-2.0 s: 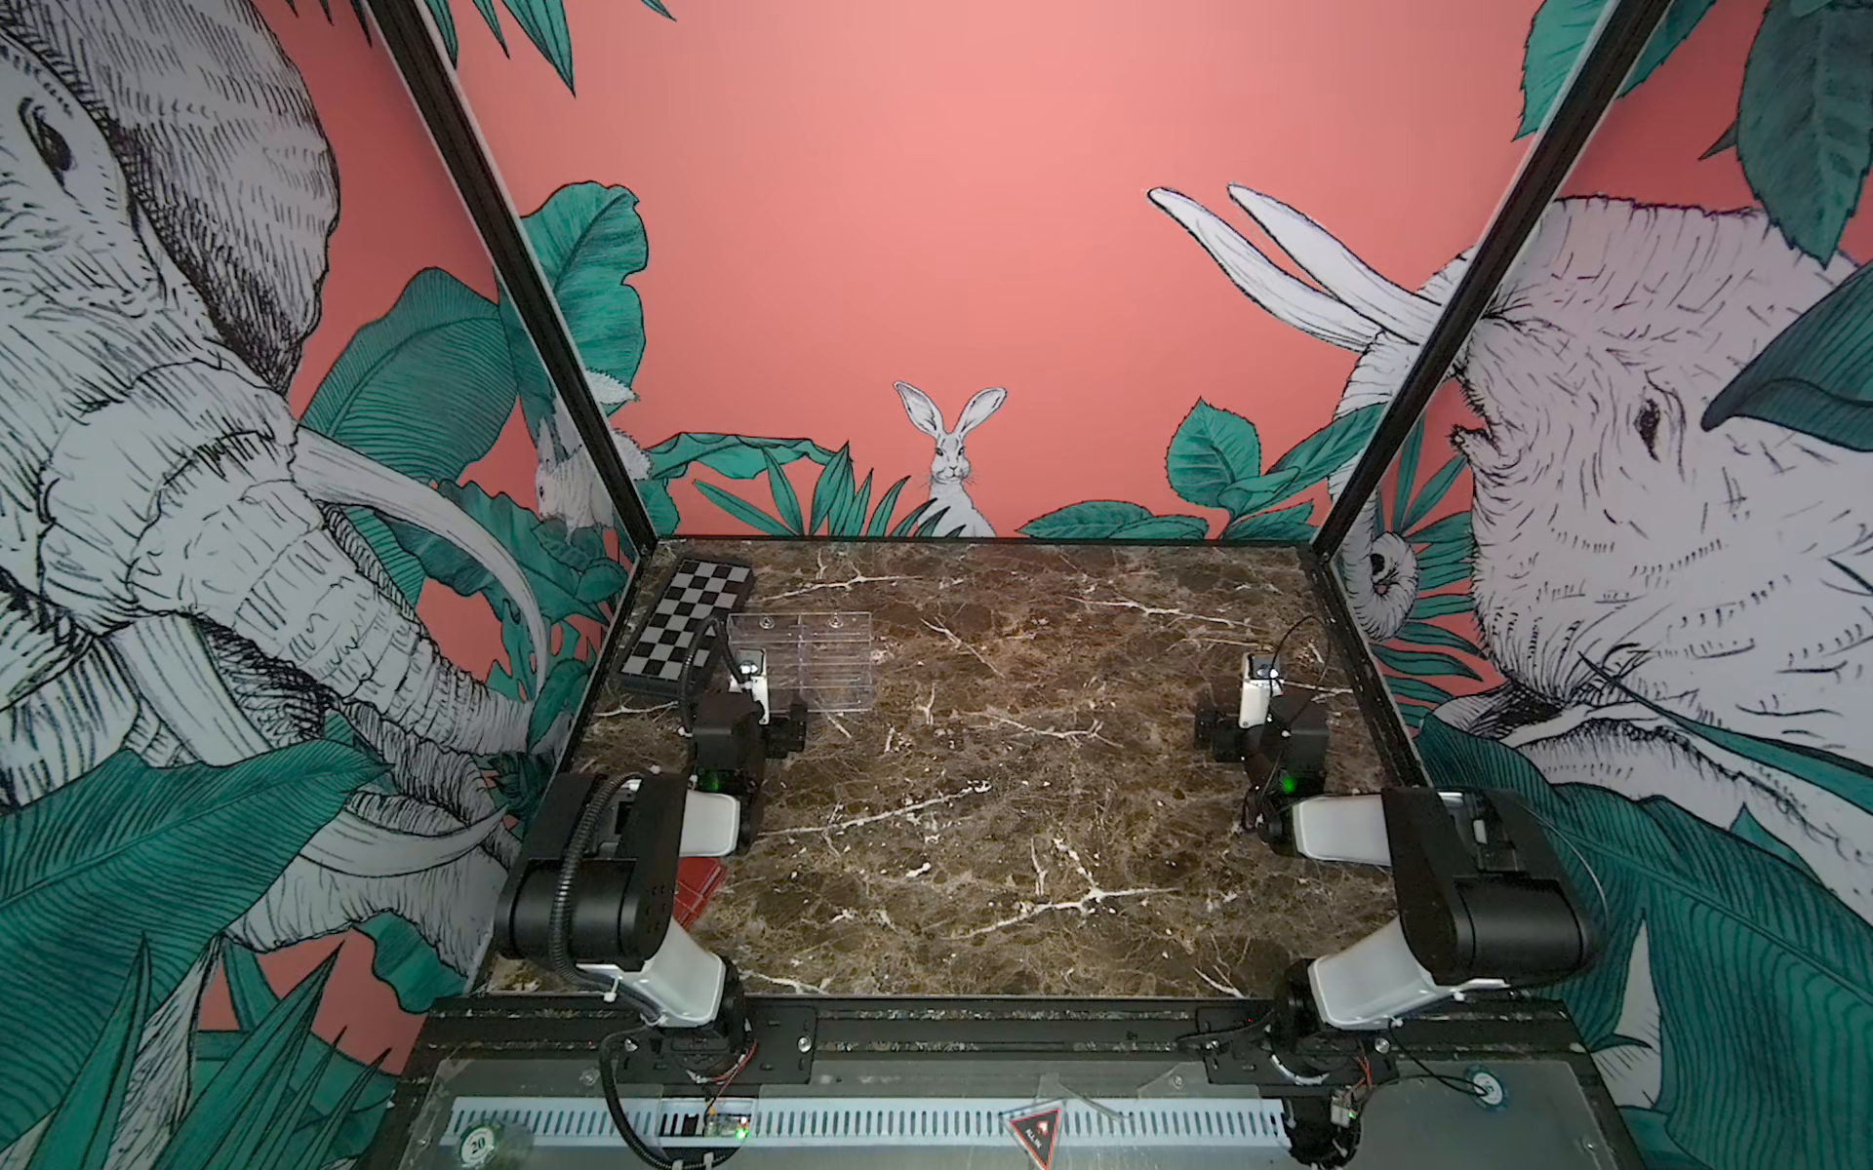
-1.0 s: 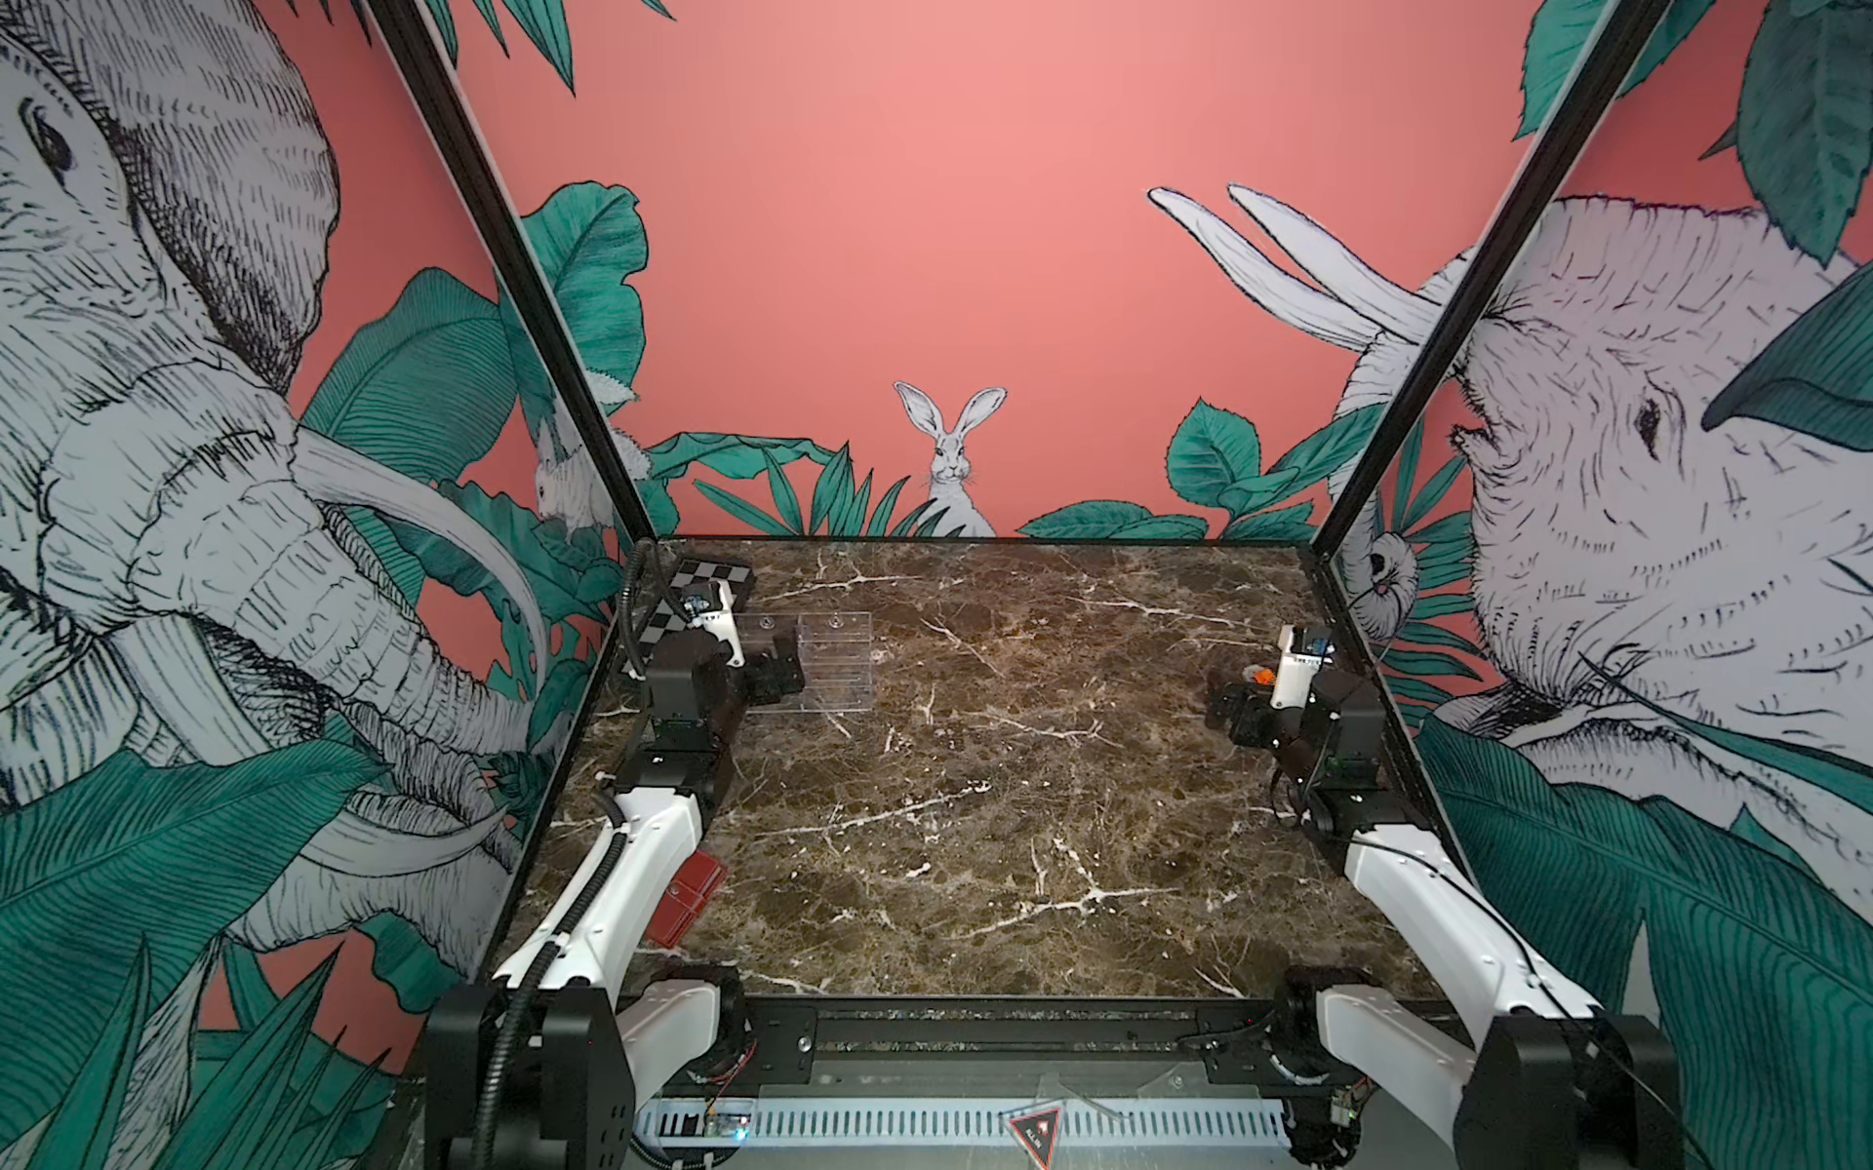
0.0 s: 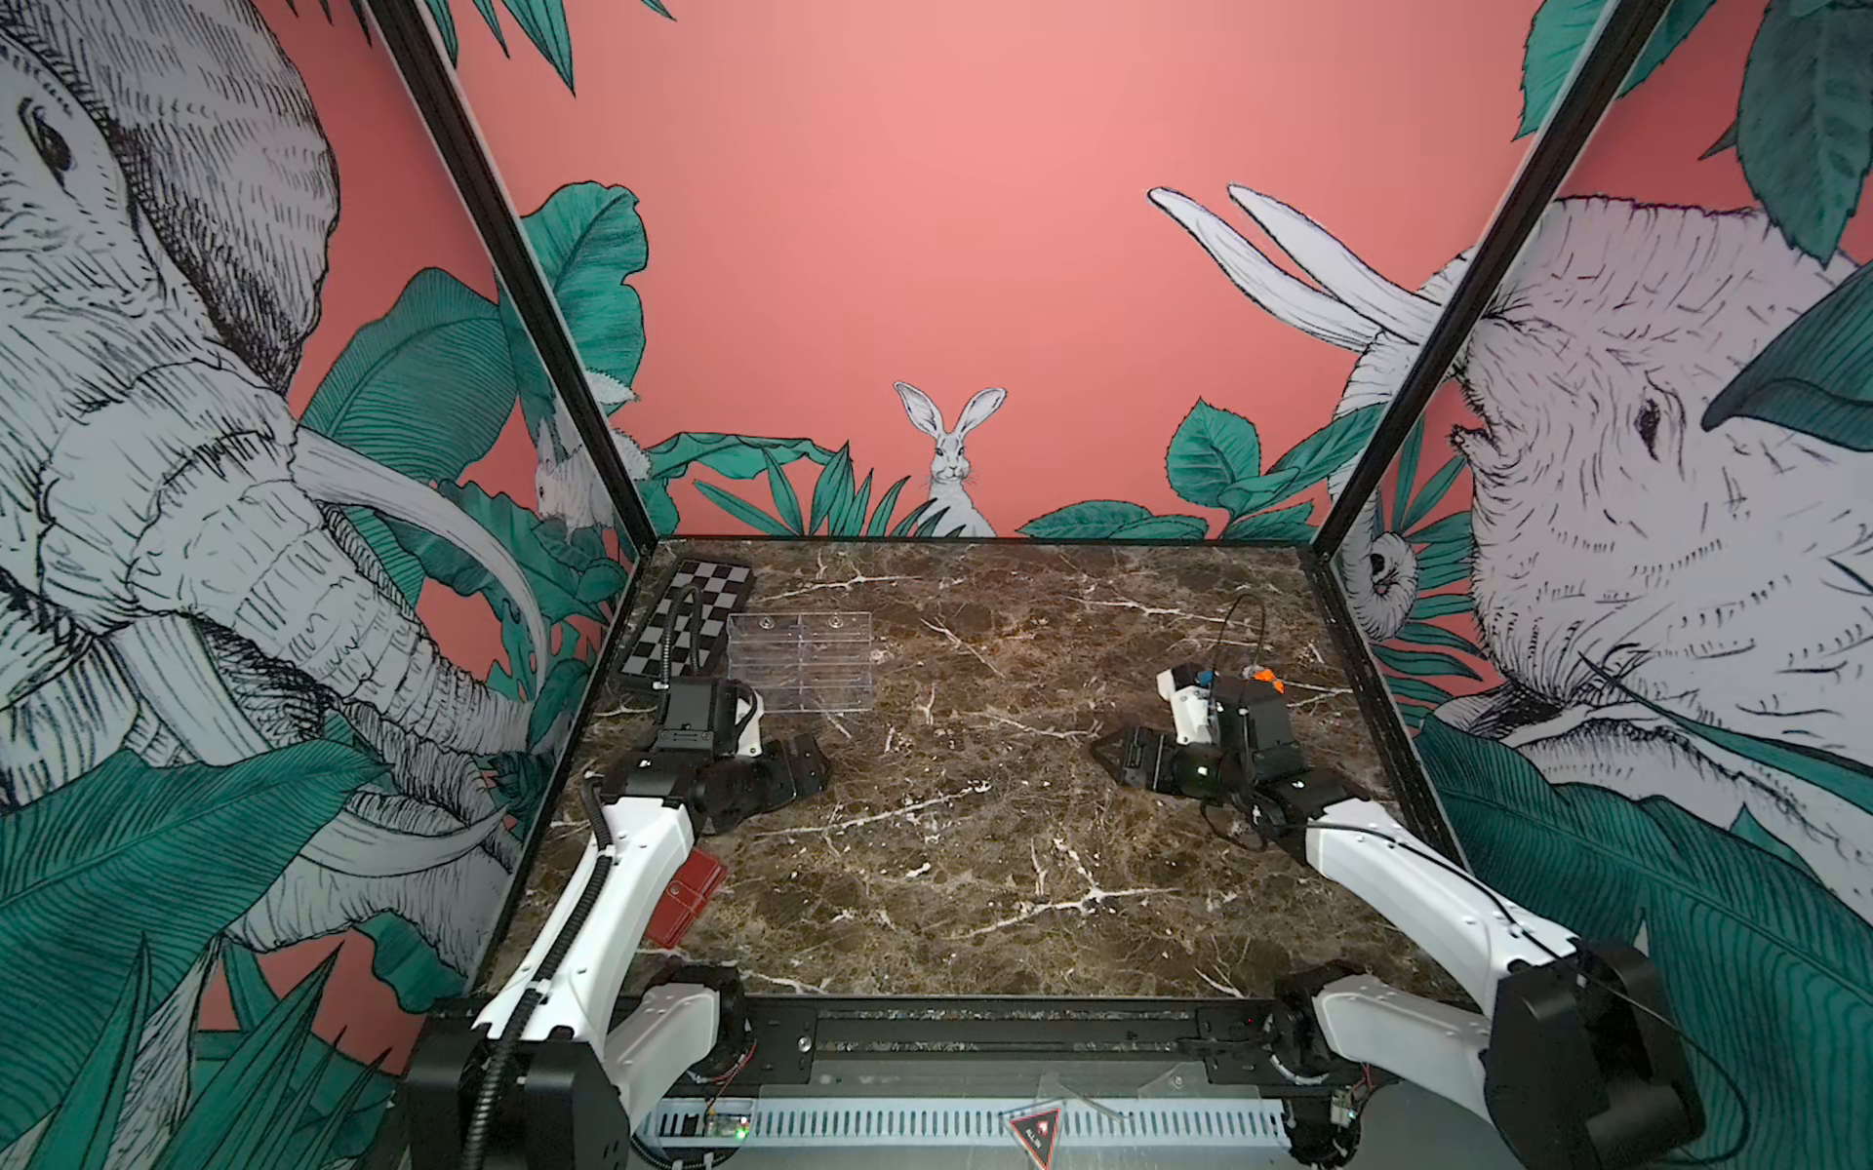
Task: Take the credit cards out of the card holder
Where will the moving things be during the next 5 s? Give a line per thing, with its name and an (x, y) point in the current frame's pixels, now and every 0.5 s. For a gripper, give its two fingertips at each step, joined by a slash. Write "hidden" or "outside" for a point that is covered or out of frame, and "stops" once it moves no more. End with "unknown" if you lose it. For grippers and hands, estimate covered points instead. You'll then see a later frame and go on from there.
red card holder: (679, 895) (679, 895) (679, 895) (688, 884) (716, 850) (743, 816) (755, 806) (760, 799) (764, 799) stops
robot's left gripper: (765, 796)/(830, 768) (702, 822)/(777, 790) (626, 868)/(693, 808) (610, 923)/(660, 848) (632, 922)/(675, 850) (712, 857)/(738, 810) (755, 840)/(784, 799) (721, 822)/(764, 786) (726, 811)/(750, 787) (737, 809)/(750, 796) (748, 803)/(749, 801)
robot's right gripper: (1094, 748)/(1145, 758) (1087, 750)/(1139, 757) (1088, 744)/(1142, 746) (1090, 752)/(1145, 754) (1090, 757)/(1146, 760) (1082, 748)/(1136, 752) (1045, 744)/(1097, 748) stops

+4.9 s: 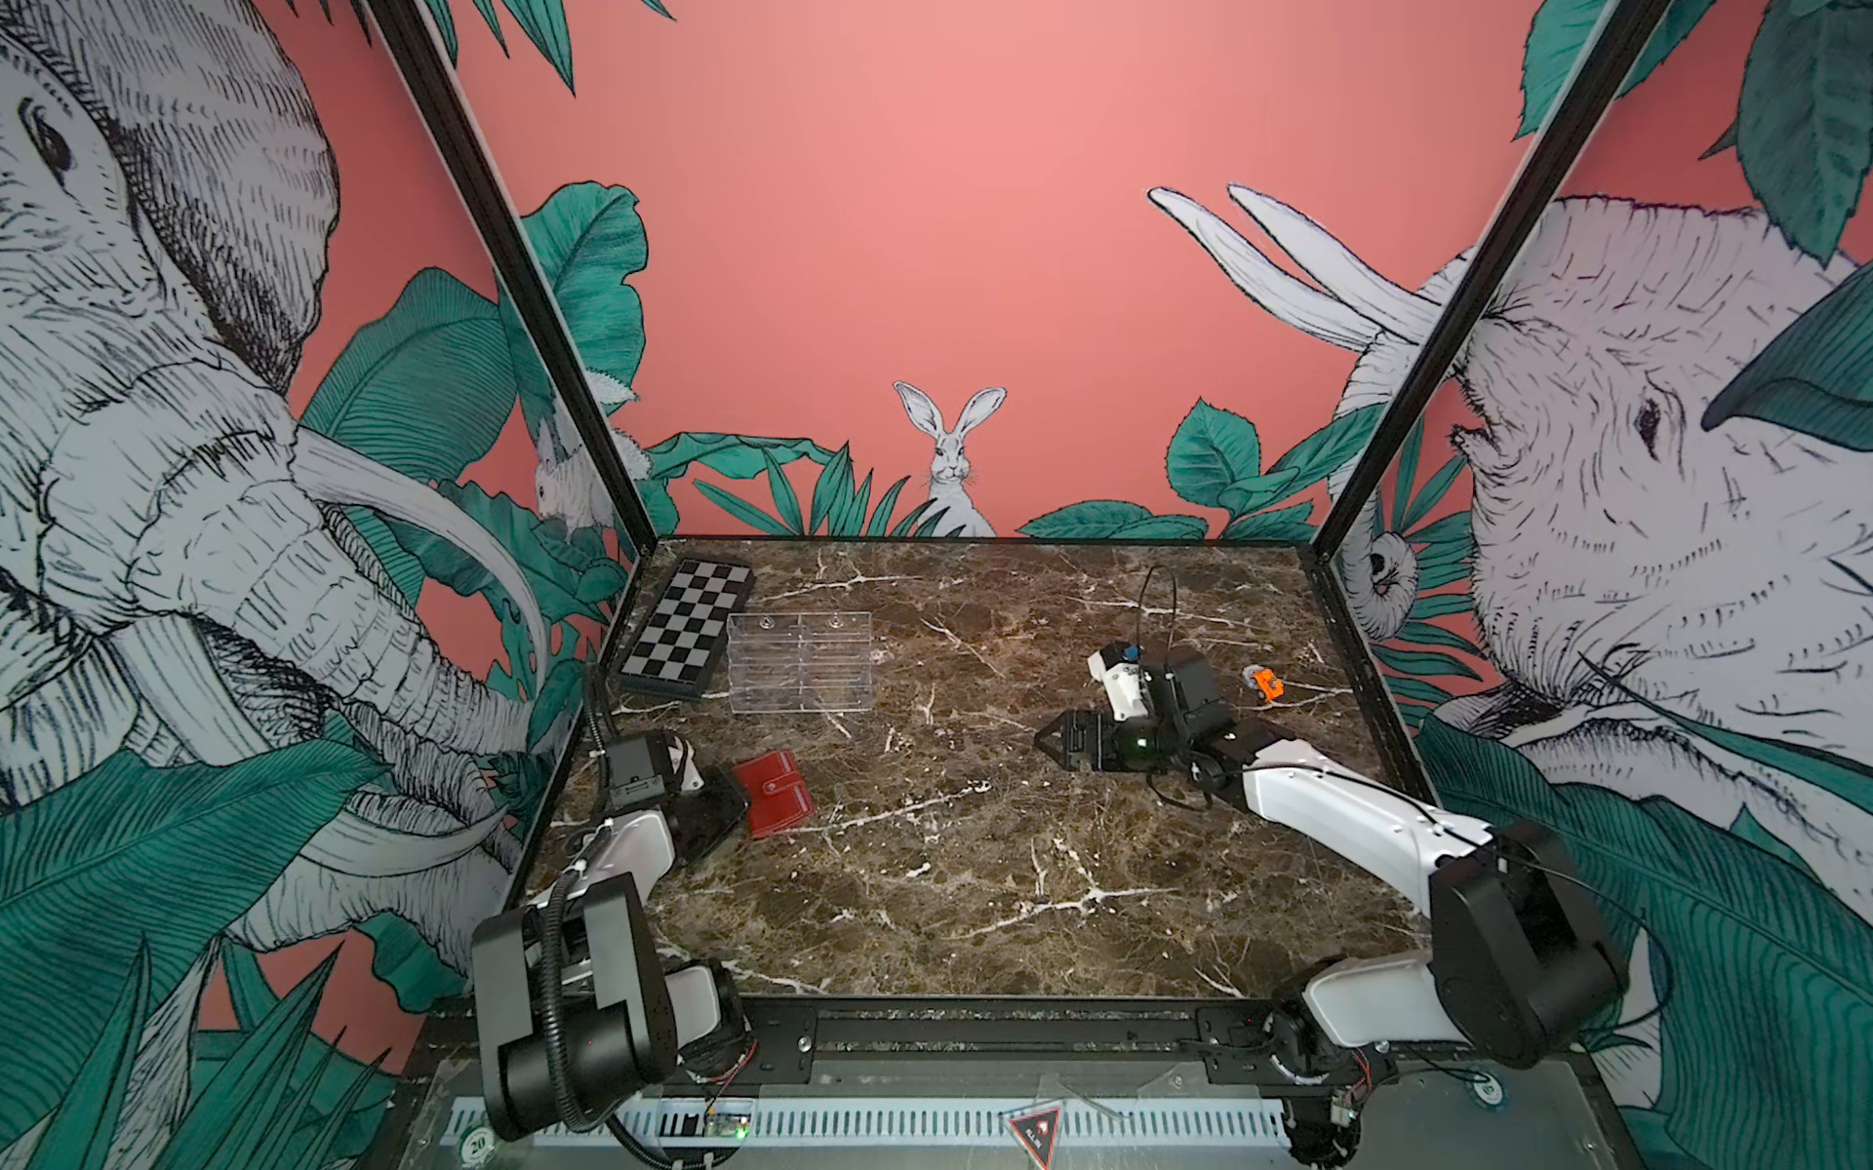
red card holder: (773, 793) (798, 785) (901, 769) (947, 784) stops
robot's left gripper: (747, 802)/(748, 802) (774, 788)/(775, 787) (878, 767)/(879, 767) (929, 783)/(930, 782) (918, 780)/(940, 768) (928, 785)/(932, 783) (943, 802)/(944, 802) stops
robot's right gripper: (1036, 741)/(1088, 742) (1036, 743)/(1088, 744) (1044, 737)/(1096, 738) (1047, 737)/(1101, 739) (1027, 740)/(1086, 737) (972, 761)/(1026, 745) (940, 772)/(982, 756) (946, 786)/(979, 773) stops

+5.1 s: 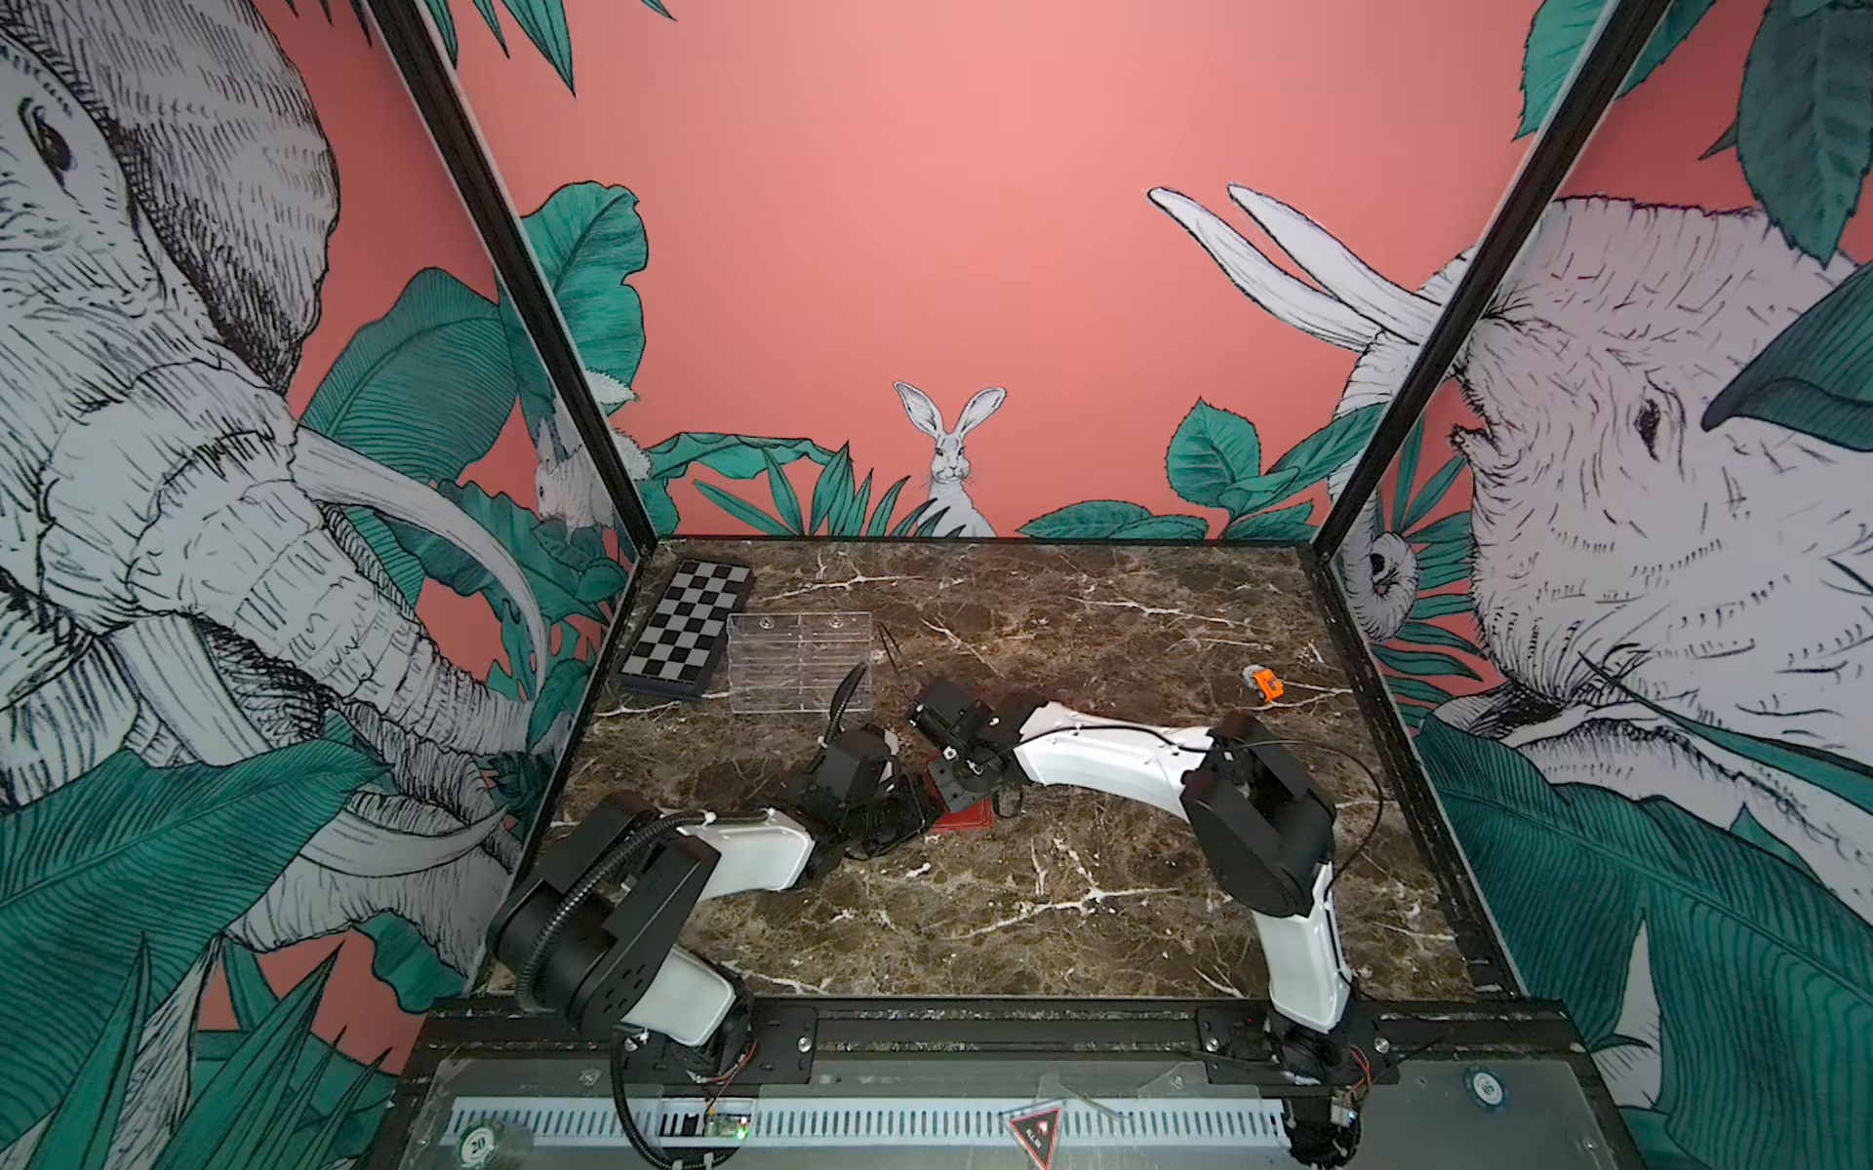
red card holder: (957, 787) (957, 787) (957, 787) (969, 792) (993, 793) stops
robot's left gripper: (939, 809)/(940, 808) (939, 809)/(940, 808) (938, 808)/(939, 808) (938, 808)/(938, 807) (934, 813)/(935, 813) (944, 789)/(954, 782) (957, 810)/(972, 800) (978, 808)/(984, 805) stops
robot's right gripper: (953, 783)/(977, 770) (958, 780)/(971, 773) (960, 778)/(964, 776) (965, 778)/(969, 776) (1007, 770)/(1010, 769) (1003, 768)/(1007, 767) (1003, 769)/(1006, 768) (1002, 770)/(1005, 769) (1008, 771)/(1012, 770) (1045, 767)/(1049, 767) (1066, 773)/(1070, 773)

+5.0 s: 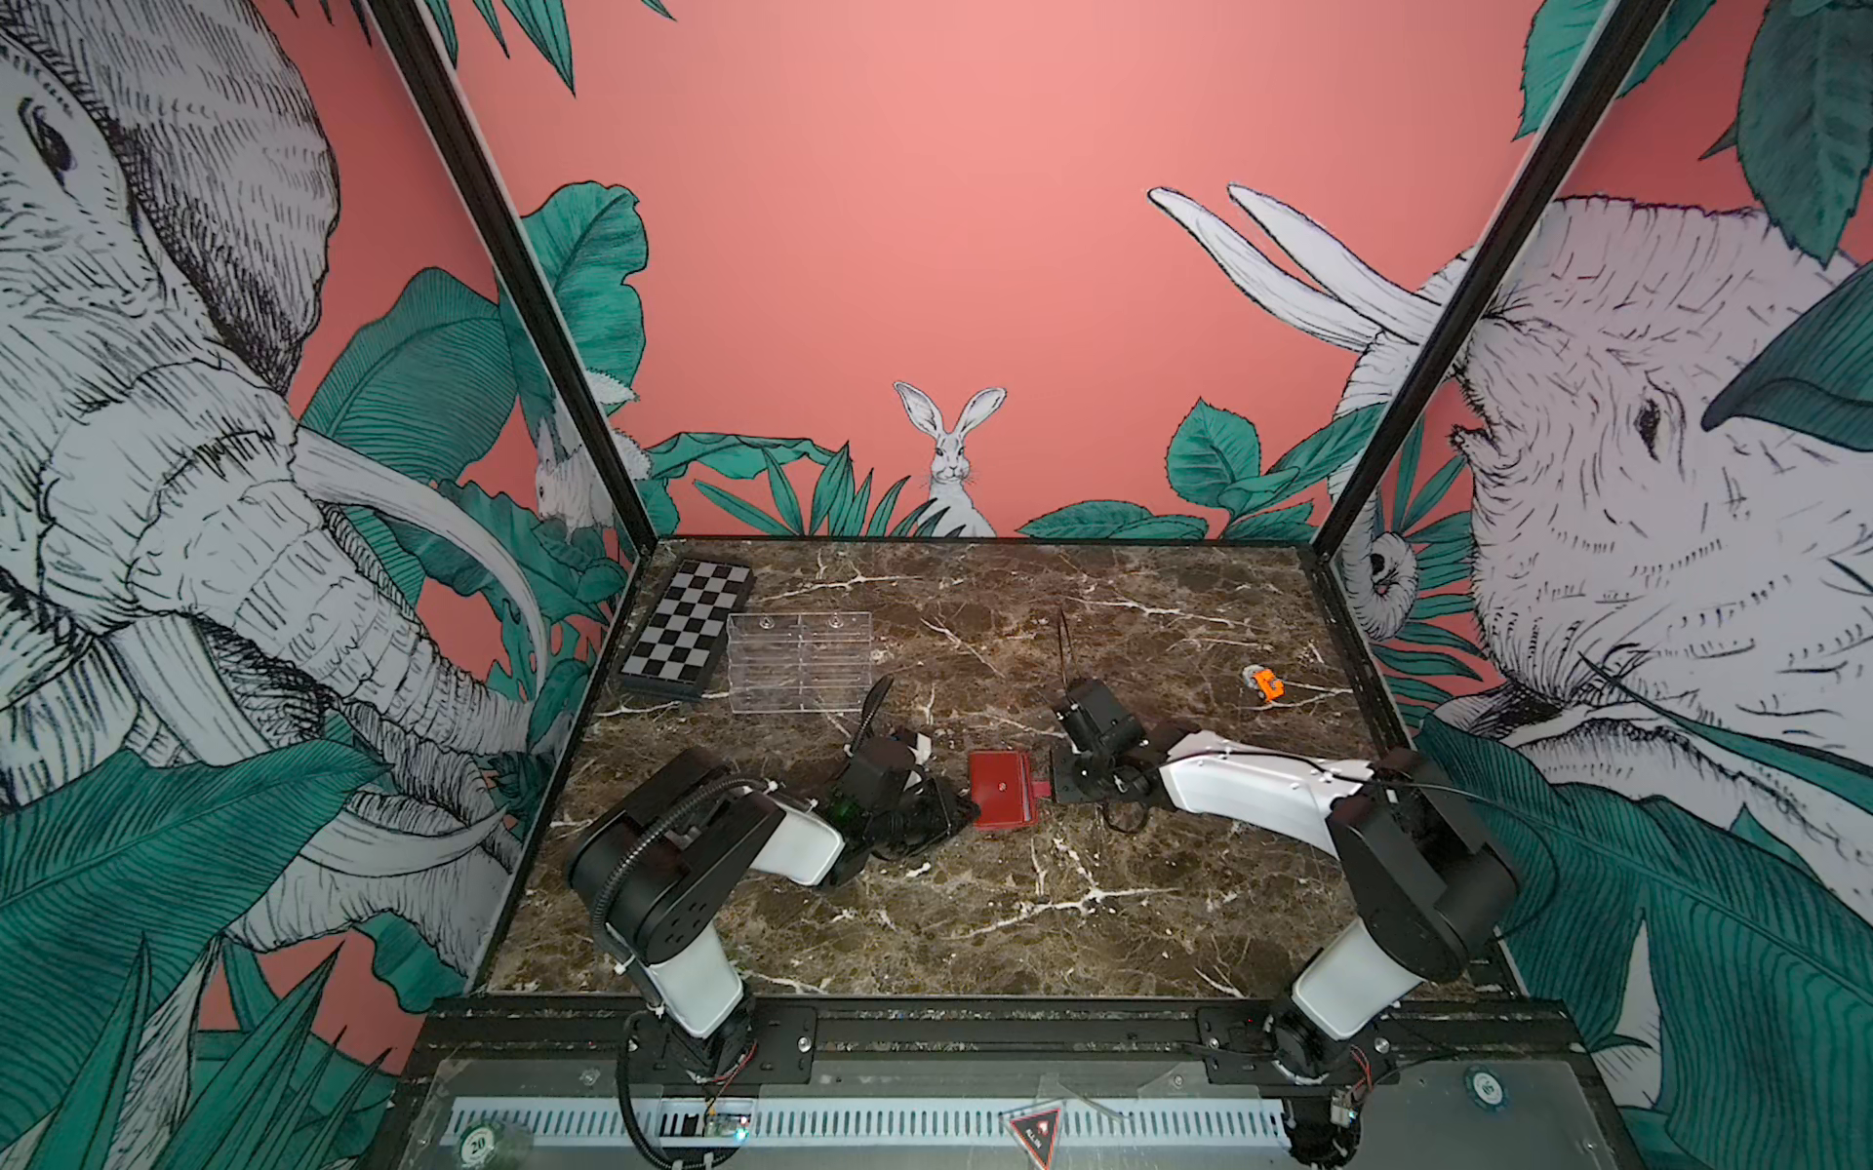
robot's left gripper: (972, 812)/(976, 809) (961, 793)/(985, 781) (959, 769)/(993, 761) (965, 756)/(1001, 753) (985, 780)/(1020, 779) (1004, 780)/(1040, 785) (1014, 792)/(1054, 805) (1014, 803)/(1054, 825) (1004, 803)/(1044, 827) stops
robot's right gripper: (1067, 775)/(1071, 775) (1083, 777)/(1087, 777) (1075, 767)/(1112, 770) (1060, 746)/(1077, 748) (1048, 772)/(1052, 773) (1061, 788)/(1065, 788) stops

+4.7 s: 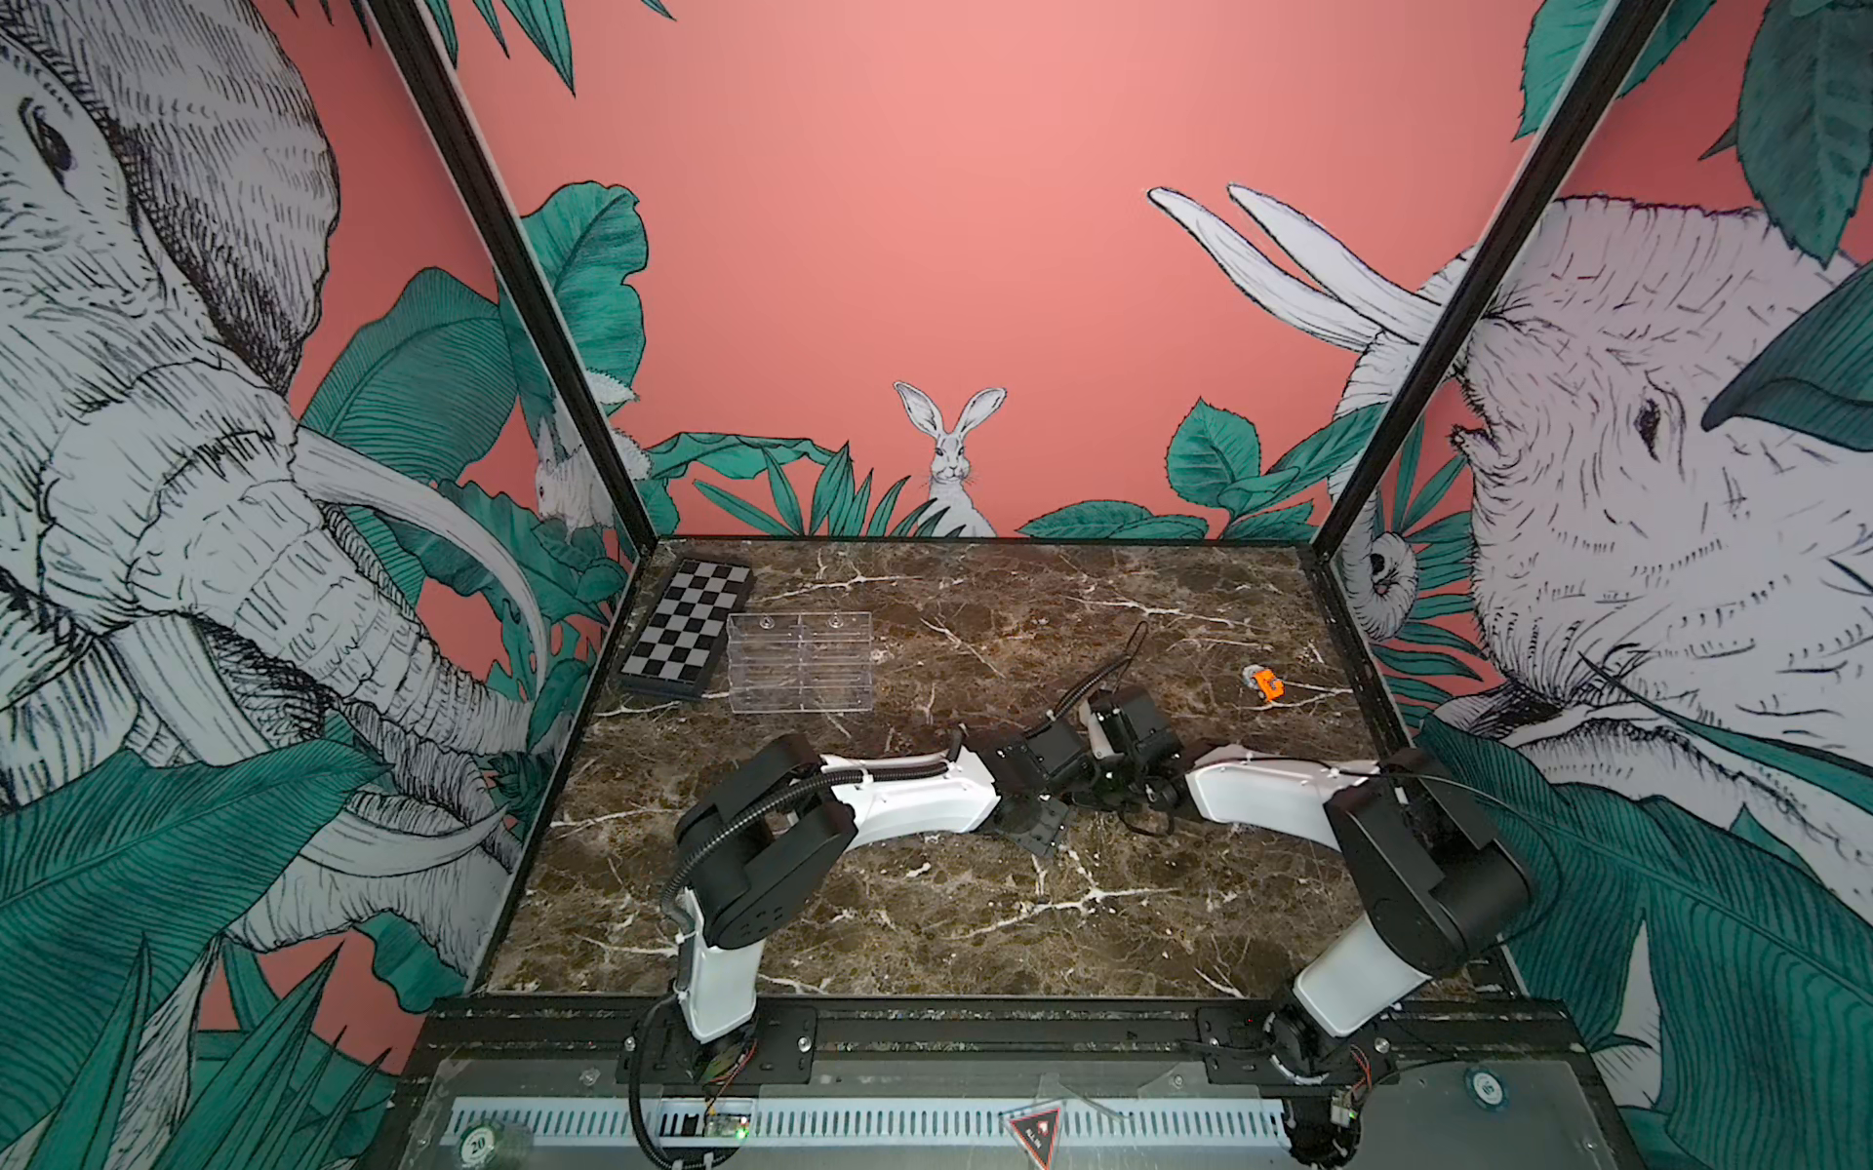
robot's left gripper: (1003, 800)/(1050, 830) (991, 790)/(1034, 817) (989, 770)/(1032, 794) (990, 782)/(1040, 810) (987, 783)/(1040, 813) (977, 785)/(1028, 816) (975, 769)/(1023, 799) (979, 750)/(1025, 780) (982, 766)/(1033, 802) stops

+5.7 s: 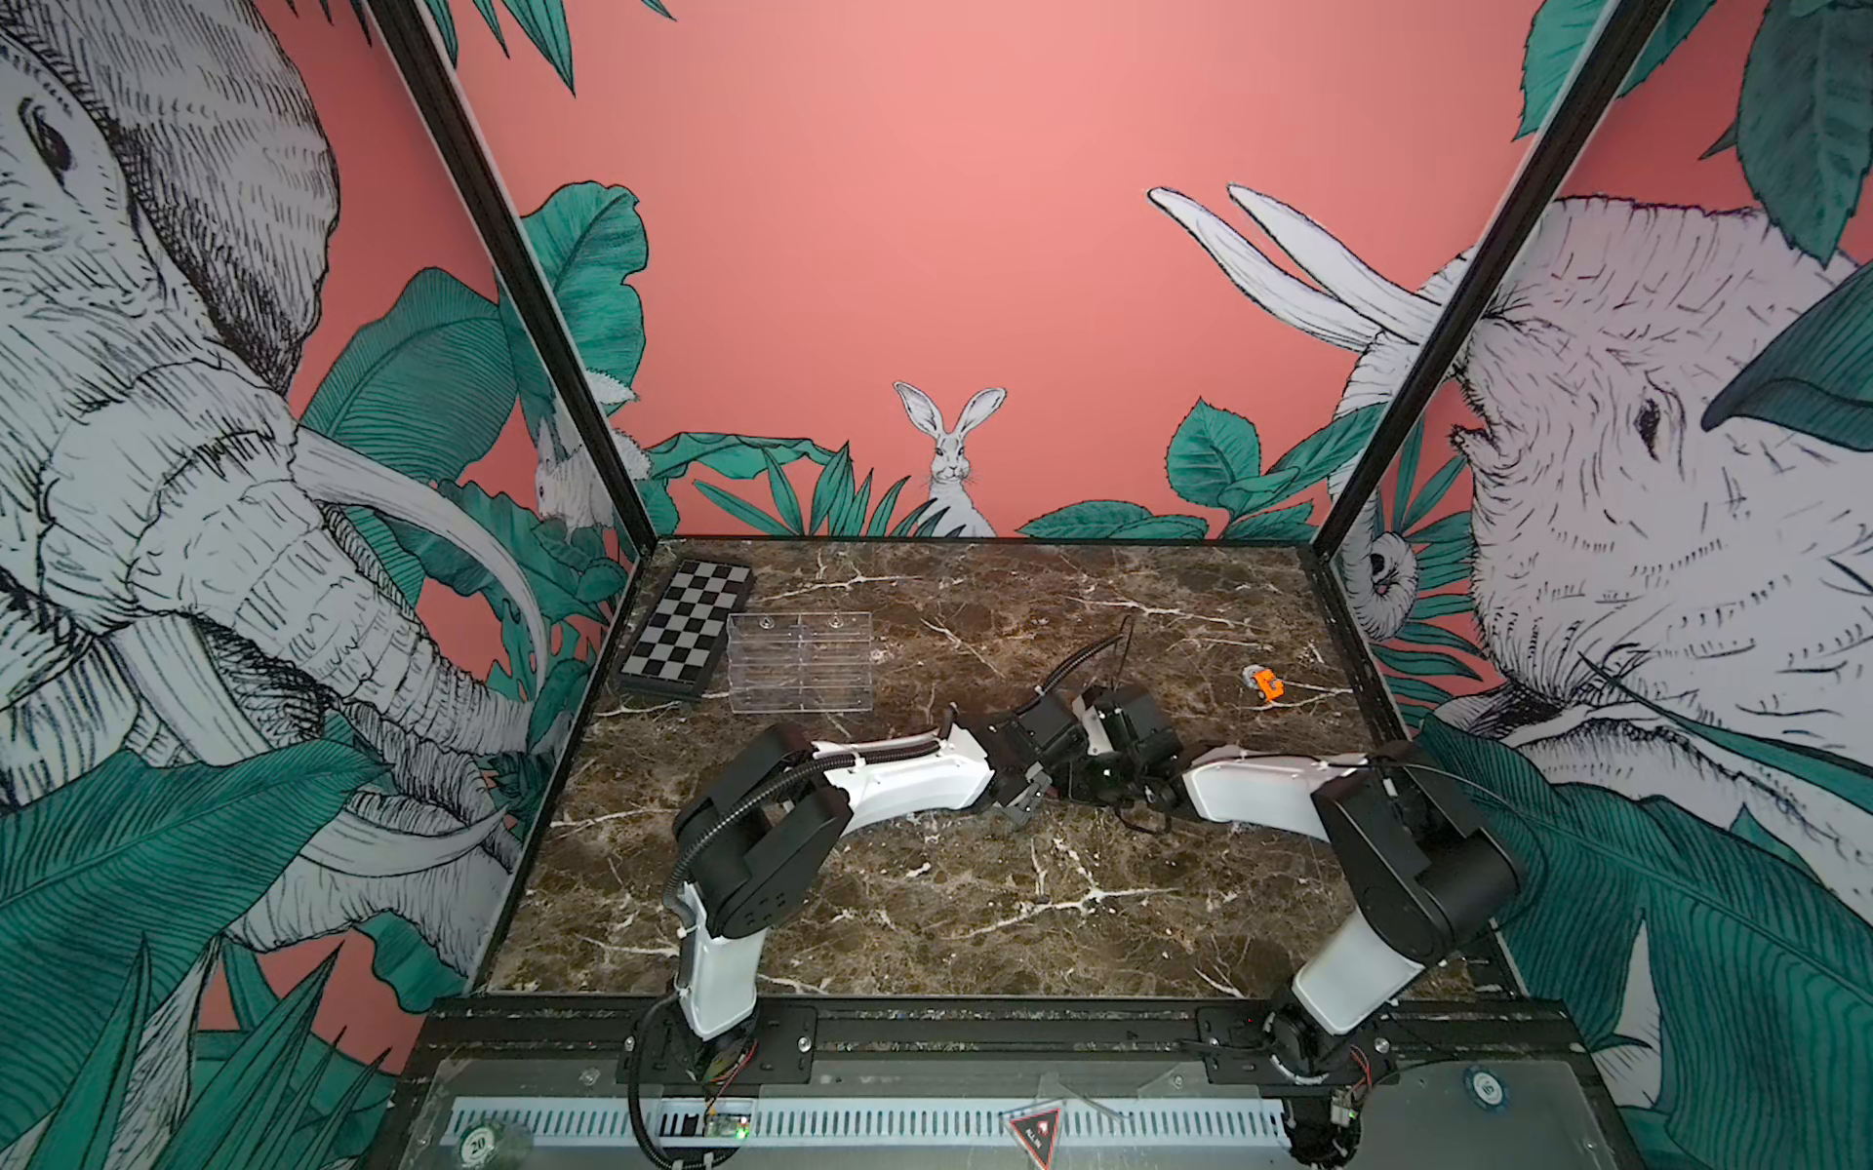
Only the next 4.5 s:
robot's left gripper: (970, 750)/(1016, 783) (968, 739)/(1012, 771) (970, 712)/(1007, 741) (971, 695)/(1008, 722) (995, 678)/(1013, 684) (1004, 722)/(1014, 725) (1006, 758)/(1015, 761) (1012, 772)/(1021, 775) (1008, 775)/(1017, 778) (985, 764)/(1000, 768)
robot's right gripper: (1053, 782)/(1056, 782) (1052, 781)/(1055, 782) (1049, 780)/(1053, 780) (1049, 778)/(1052, 778) (1077, 778)/(1080, 779) (1079, 771)/(1084, 773) (1070, 755)/(1080, 759) (1058, 756)/(1071, 760) (1044, 739)/(1056, 744) (1019, 744)/(1028, 748)

